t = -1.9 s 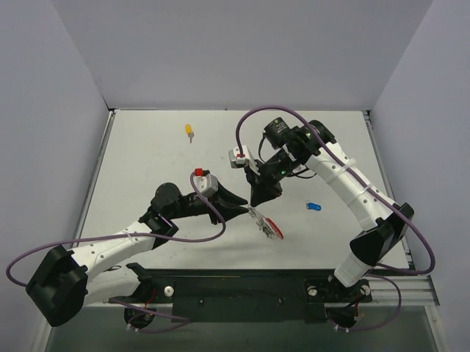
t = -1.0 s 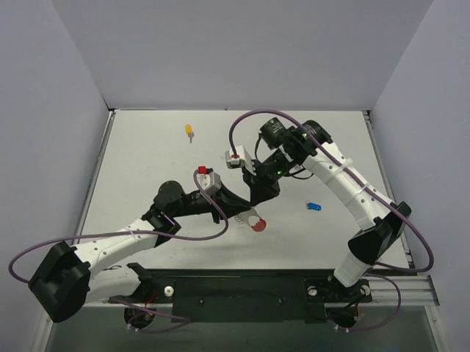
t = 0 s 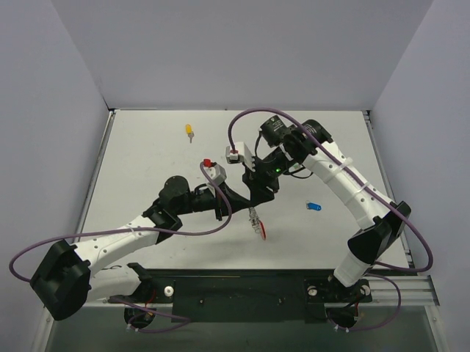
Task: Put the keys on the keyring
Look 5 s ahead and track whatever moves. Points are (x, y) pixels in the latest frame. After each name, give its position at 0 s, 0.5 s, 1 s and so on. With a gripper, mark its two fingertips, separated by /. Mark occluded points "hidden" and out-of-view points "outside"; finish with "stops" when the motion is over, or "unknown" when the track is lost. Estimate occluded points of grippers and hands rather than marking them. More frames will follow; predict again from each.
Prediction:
metal keyring holder with red grip: (258, 224) (248, 217) (257, 215) (256, 215) (258, 216) (271, 199) (265, 204) (268, 204) (268, 206) (258, 209) (244, 211)
robot's left gripper: (251, 203)/(251, 203) (248, 205)/(248, 205) (249, 200)/(249, 200) (248, 199)/(248, 199) (241, 195)/(246, 205) (247, 200)/(252, 210) (252, 189)/(257, 197) (258, 188)/(260, 191) (261, 189)/(261, 189) (255, 192)/(255, 192) (242, 193)/(242, 193)
robot's right gripper: (252, 204)/(251, 196) (263, 201)/(258, 188) (254, 200)/(250, 195) (251, 201)/(250, 199) (261, 206)/(261, 204) (266, 188)/(265, 186) (264, 190)/(264, 187) (263, 190)/(263, 188) (264, 192)/(264, 190) (266, 194)/(264, 183) (265, 201)/(262, 190)

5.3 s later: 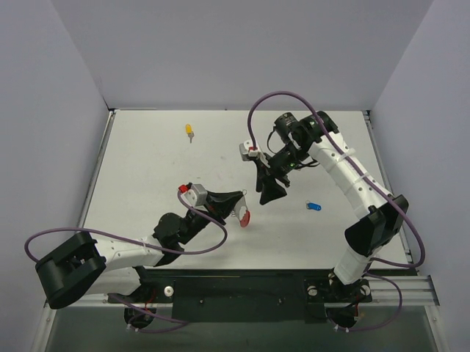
metal keyring holder with red grip: (242, 211) (243, 212) (242, 210) (240, 208) (238, 207) (240, 204) (239, 205) (238, 208) (241, 206) (245, 205) (251, 204)
robot's left gripper: (242, 193)/(242, 193) (243, 194)/(243, 194) (240, 191)/(240, 191) (240, 190)/(240, 190) (235, 186)/(235, 186) (235, 185)/(235, 185) (235, 185)/(235, 185) (236, 187)/(236, 187) (237, 187)/(237, 187) (225, 183)/(232, 191) (232, 188)/(242, 204)
robot's right gripper: (260, 203)/(256, 192) (251, 197)/(249, 186) (259, 187)/(254, 173) (251, 193)/(245, 183) (250, 186)/(249, 176) (239, 189)/(238, 182) (238, 189)/(238, 186) (241, 192)/(240, 189) (241, 192)/(240, 190) (246, 192)/(246, 190) (256, 188)/(256, 186)

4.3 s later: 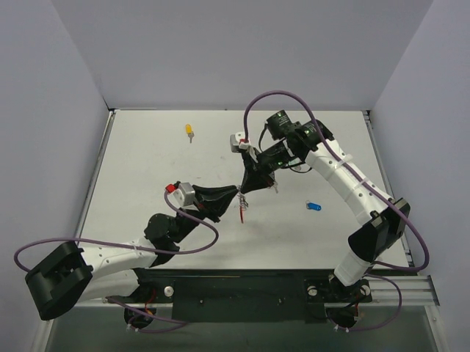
metal keyring holder with red grip: (242, 205) (249, 204) (255, 203) (252, 206) (259, 206) (254, 205) (238, 211) (246, 210) (249, 212) (249, 213) (246, 214)
robot's left gripper: (235, 186)/(237, 188) (226, 187)/(236, 201) (239, 189)/(246, 199) (248, 188)/(252, 195) (249, 186)/(253, 192) (253, 188)/(253, 188) (241, 192)/(241, 192) (241, 191)/(241, 191) (243, 194)/(243, 194) stops
robot's right gripper: (241, 192)/(241, 190) (256, 191)/(256, 189) (258, 189)/(257, 187) (258, 190)/(257, 188) (258, 190)/(257, 188) (258, 191)/(257, 188) (266, 194)/(263, 180) (254, 203)/(249, 192) (251, 201)/(248, 192) (248, 199)/(247, 196) (246, 200)/(245, 198)

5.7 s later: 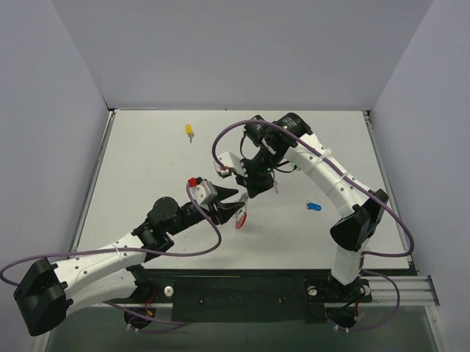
metal keyring holder with red grip: (242, 212) (246, 213) (252, 211) (248, 212) (244, 211) (234, 219) (232, 216) (234, 215) (232, 215) (228, 214) (228, 215)
robot's left gripper: (238, 191)/(244, 202) (244, 192)/(247, 197) (245, 193)/(247, 196) (247, 194)/(247, 195) (243, 194)/(243, 194) (233, 200)/(233, 200) (230, 197)/(230, 197) (227, 196)/(227, 196) stops
robot's right gripper: (250, 197)/(250, 195) (250, 197)/(249, 195) (250, 197)/(249, 195) (250, 197)/(249, 195) (252, 204)/(246, 188) (267, 197)/(261, 179) (290, 192)/(291, 180) (315, 192)/(323, 189) (310, 197)/(315, 195) (308, 202)/(312, 200) (308, 202)/(312, 200)

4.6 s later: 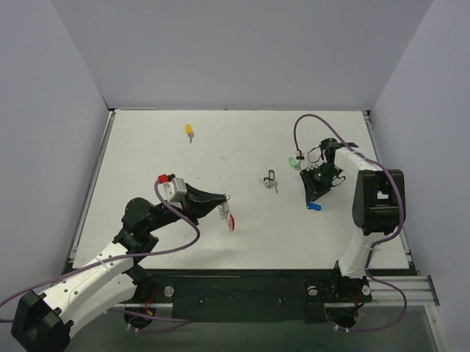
metal keyring holder with red grip: (227, 214) (228, 216) (229, 217) (227, 217) (226, 217) (227, 217) (230, 215) (229, 215) (228, 215) (231, 209) (235, 203)
key with blue tag: (314, 206) (314, 206) (314, 207) (314, 206) (314, 206) (314, 206) (314, 206) (313, 206) (310, 195) (295, 174) (269, 187)
robot's left gripper: (225, 197)/(225, 197) (225, 197)/(225, 197) (225, 197)/(225, 197) (225, 197)/(225, 197) (225, 197)/(225, 197) (225, 197)/(225, 197) (225, 197)/(225, 197) (225, 197)/(225, 197) (225, 198)/(225, 198) (233, 186)/(233, 186) (230, 188)/(230, 188)
robot's right gripper: (308, 202)/(312, 200) (308, 201)/(311, 200) (307, 204)/(310, 203) (308, 204)/(310, 203) (308, 204)/(310, 203) (307, 205)/(309, 204) (307, 205)/(309, 204) (307, 206)/(308, 205) (307, 198)/(308, 197) (300, 158)/(300, 156) (266, 187)/(265, 184)

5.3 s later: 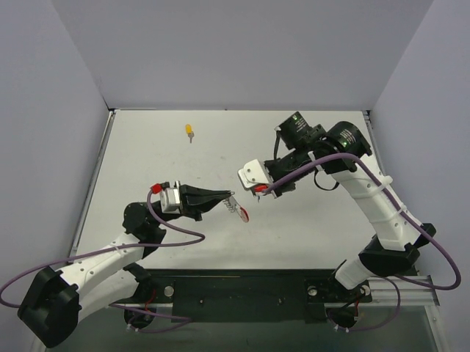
key with blue tag: (258, 196) (251, 194) (244, 193) (239, 193) (235, 193) stops
robot's right gripper: (258, 194)/(257, 192) (245, 190)/(245, 187) (242, 189)/(241, 186) (237, 188)/(237, 185) (235, 188)/(234, 185) stops

